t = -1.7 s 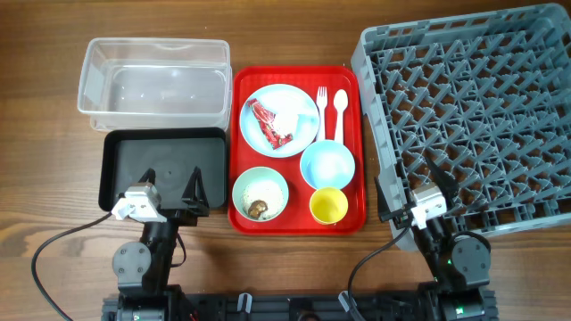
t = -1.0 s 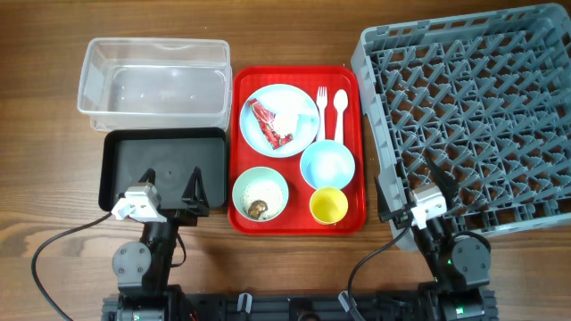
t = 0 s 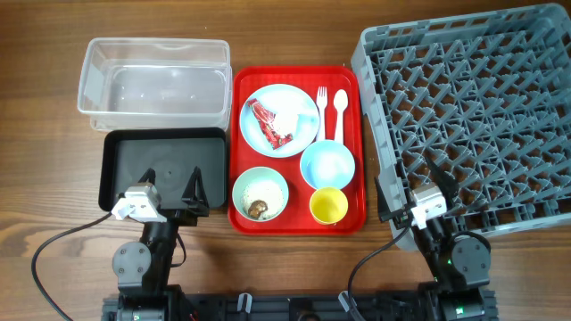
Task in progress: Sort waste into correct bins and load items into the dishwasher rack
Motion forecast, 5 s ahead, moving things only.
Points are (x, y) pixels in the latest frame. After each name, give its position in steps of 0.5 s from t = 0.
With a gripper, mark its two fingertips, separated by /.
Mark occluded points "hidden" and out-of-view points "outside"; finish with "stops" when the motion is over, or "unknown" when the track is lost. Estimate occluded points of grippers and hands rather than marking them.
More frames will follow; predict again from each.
yellow cup: (328, 205) (328, 205) (328, 205) (328, 205) (325, 189) (322, 172) (319, 156) (309, 149) (298, 143) (297, 135) (355, 152)
robot's left gripper: (154, 171)/(196, 169) (156, 171)/(198, 169) (166, 164)/(207, 171) (201, 140)/(233, 132) (282, 176)/(313, 184) (310, 201)/(322, 206) (301, 158)/(301, 158) (283, 133)/(283, 133) (282, 132)/(282, 132) (282, 131)/(281, 132) (275, 114)/(285, 120)
robot's right gripper: (376, 178)/(423, 157) (369, 182)/(415, 158) (370, 190)/(413, 160) (356, 153)/(394, 137) (389, 141)/(437, 143) (389, 139)/(438, 141) (370, 132)/(408, 121) (302, 144)/(311, 115) (290, 157)/(303, 124) (293, 154)/(300, 131) (395, 165)/(421, 162)

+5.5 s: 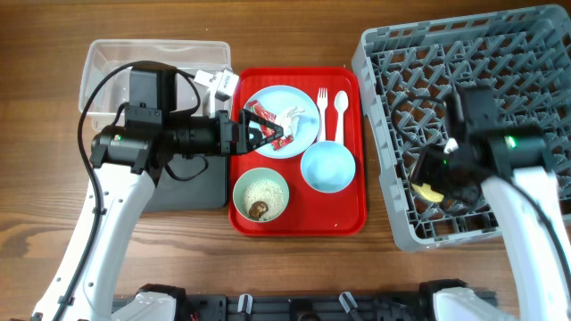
green bowl: (260, 193) (260, 193) (260, 193) (259, 191) (245, 181) (212, 165) (207, 153) (207, 152) (216, 167) (249, 182) (271, 188)
brown food scrap: (258, 210) (258, 210) (258, 210) (258, 210) hidden (196, 171) (193, 176) (190, 179) (190, 179) hidden (190, 179)
white rice: (262, 198) (262, 198) (262, 198) (262, 198) hidden (201, 167) stops
robot's left gripper: (262, 135)/(281, 132) (268, 145)/(290, 146) (264, 183)/(289, 189) (280, 192)/(286, 194) (283, 192)/(283, 192) (241, 157)/(241, 157) (205, 143)/(205, 143) (200, 137)/(200, 137) (200, 147)/(200, 147) (271, 182)/(271, 183) (267, 127)/(300, 131)
robot's right gripper: (420, 177)/(449, 188) (412, 148)/(445, 158) (423, 130)/(454, 138) (422, 128)/(453, 136) (422, 127)/(453, 135) (422, 126)/(453, 135) stops

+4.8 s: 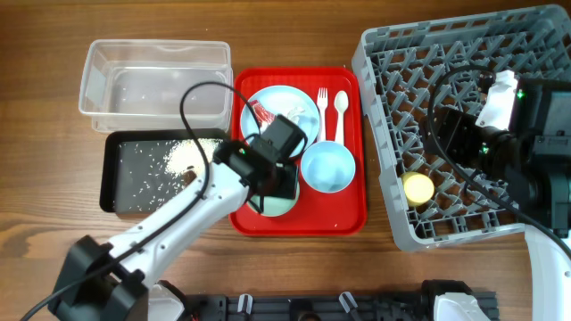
crumpled white napkin: (288, 120) hidden hidden (177, 83) (177, 83) hidden hidden (177, 83) stops
red wrapper: (269, 125) (269, 125) (267, 126) (267, 127) (267, 127) hidden hidden (196, 97) stops
robot's left gripper: (267, 179)/(292, 183) (276, 117)/(305, 121) (274, 107)/(274, 107) (192, 82)/(217, 76) (259, 128)/(282, 121) (266, 109)/(266, 109) (181, 82)/(211, 72) (155, 97)/(209, 87) (133, 115)/(189, 103) (124, 168)/(171, 159) (141, 173)/(182, 163)

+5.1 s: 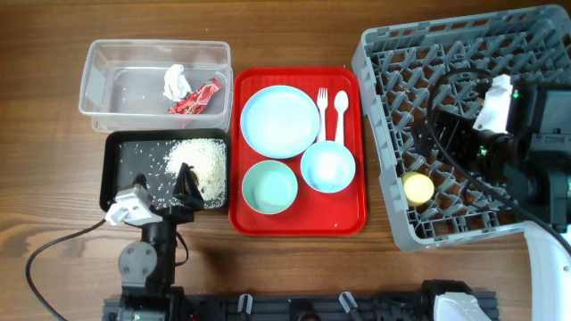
light blue bowl: (327, 166) (327, 166) (327, 166) (326, 166) (371, 140) (448, 98) (502, 80) (500, 105) (491, 104) (489, 103) (487, 99)
white plastic fork: (321, 117) (321, 117) (321, 117) (321, 116) (322, 110) (322, 100) stops
robot's right gripper: (412, 127)/(459, 141) (411, 121)/(457, 137) (330, 161)/(378, 156) (331, 161)/(358, 158) (360, 158)/(360, 158) (489, 117)/(490, 117) (517, 92)/(518, 92) (516, 105)/(517, 105) (505, 102)/(505, 101) (500, 107)/(501, 107) (503, 101)/(504, 101)

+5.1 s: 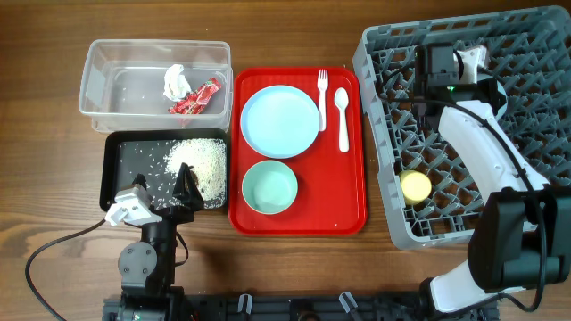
green bowl: (269, 187) (269, 187) (269, 187) (269, 187) (274, 183) (298, 162) (321, 141) (340, 124) hidden hidden hidden
light blue bowl: (487, 98) (492, 93) (491, 92) (467, 108) (449, 121) stops
robot's right gripper: (503, 98)/(503, 98) (509, 101)/(509, 101) (513, 94)/(513, 94) (471, 110)/(489, 100) (354, 118)/(386, 103) (283, 170)/(306, 161) (302, 186)/(302, 186) (441, 96)/(441, 96) outside outside outside

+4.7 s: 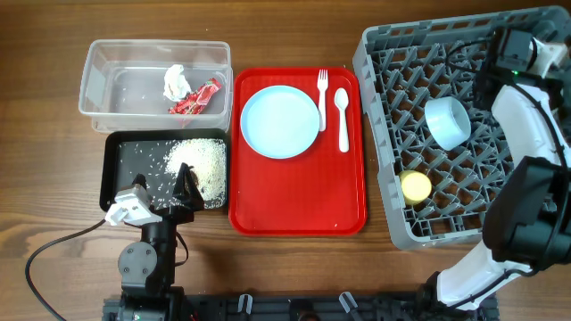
green bowl: hidden hidden hidden (515, 105) (501, 113) (492, 118) (492, 118) (492, 118) (492, 118) (492, 118) hidden
light blue plate: (279, 121) (279, 121) (279, 121) (279, 121) (279, 121) (281, 123) (284, 127) (287, 131) (289, 137) (321, 113) (433, 77)
robot's right gripper: (565, 98)/(566, 98) (569, 104)/(569, 104) (552, 97)/(555, 96) (495, 76)/(526, 68) (309, 134)/(338, 116) (281, 128)/(313, 133) (293, 138)/(314, 149) (293, 135)/(313, 143) (310, 158)/(311, 158) (366, 113)/(366, 113) (518, 52)/(518, 52)

